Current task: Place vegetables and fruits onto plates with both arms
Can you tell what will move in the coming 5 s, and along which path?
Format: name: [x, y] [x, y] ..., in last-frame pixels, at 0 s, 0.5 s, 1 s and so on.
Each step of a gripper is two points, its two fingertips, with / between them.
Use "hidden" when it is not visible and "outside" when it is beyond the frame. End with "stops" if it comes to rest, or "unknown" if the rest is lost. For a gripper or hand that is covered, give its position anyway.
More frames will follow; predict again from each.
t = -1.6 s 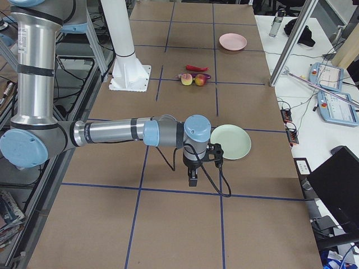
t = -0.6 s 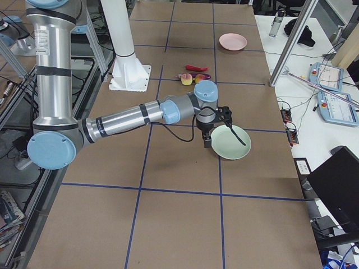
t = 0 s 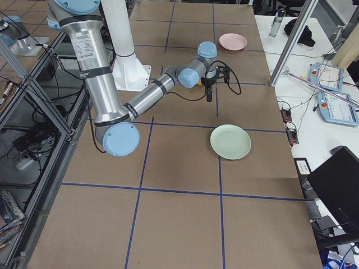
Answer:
red-yellow pomegranate: [200, 80] [200, 80] [200, 80] [200, 80] [200, 80] [207, 80] [214, 81] [220, 102] [227, 132] [225, 134] [222, 137]
robot's right gripper: [208, 87]/[209, 100] [203, 72]/[202, 82] [205, 70]/[204, 78] [203, 76]/[202, 83] [201, 76]/[201, 84] [201, 77]/[201, 83] [211, 75]/[211, 81] [228, 97]/[229, 105] [228, 127]/[232, 136] [225, 127]/[230, 139] [224, 110]/[227, 122]

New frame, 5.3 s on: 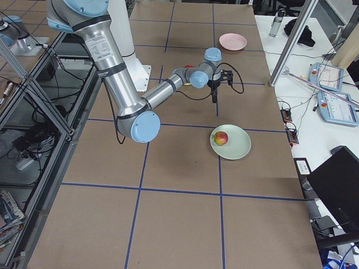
yellow-pink peach: [187, 80] [187, 80] [187, 80] [187, 80] [187, 80] [192, 77] [209, 95] [228, 116] [241, 132] [240, 139] [239, 145]
robot's right gripper: [214, 92]/[215, 104] [191, 74]/[190, 83] [185, 72]/[183, 80] [186, 73]/[185, 82] [187, 75]/[185, 83] [191, 74]/[190, 80] [212, 84]/[212, 90] [230, 108]/[233, 115] [239, 131]/[243, 139] [237, 136]/[241, 147] [246, 140]/[251, 155]

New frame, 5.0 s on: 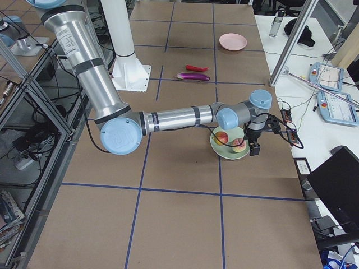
purple eggplant: [194, 77] [194, 77] [194, 77] [194, 77] [194, 77] [196, 75] [199, 71] [203, 66] [218, 54] [232, 42] [232, 41]
robot's left gripper: outside outside [211, 7]/[209, 11] [197, 38]/[195, 43] [193, 64]/[193, 72] [192, 71]/[193, 79] [192, 73]/[192, 78] [198, 68]/[199, 71] [221, 45]/[221, 47] [229, 42]/[229, 45] [229, 39]/[229, 44]
robot's right gripper: [246, 140]/[251, 155] [230, 167]/[236, 186] [208, 175]/[210, 195] [204, 172]/[205, 192] stops

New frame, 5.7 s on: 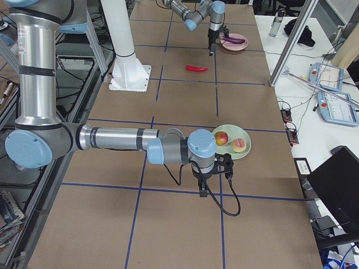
red chili pepper: [196, 68] [196, 68] [199, 66] [208, 59] [221, 51] [233, 44] stops
robot's left gripper: [209, 51]/[210, 57] [193, 65]/[192, 72] [192, 67]/[192, 71] [206, 57]/[206, 59] [226, 39]/[226, 40] [230, 34]/[231, 38] [231, 25]/[230, 31] [226, 4]/[224, 9] outside outside outside

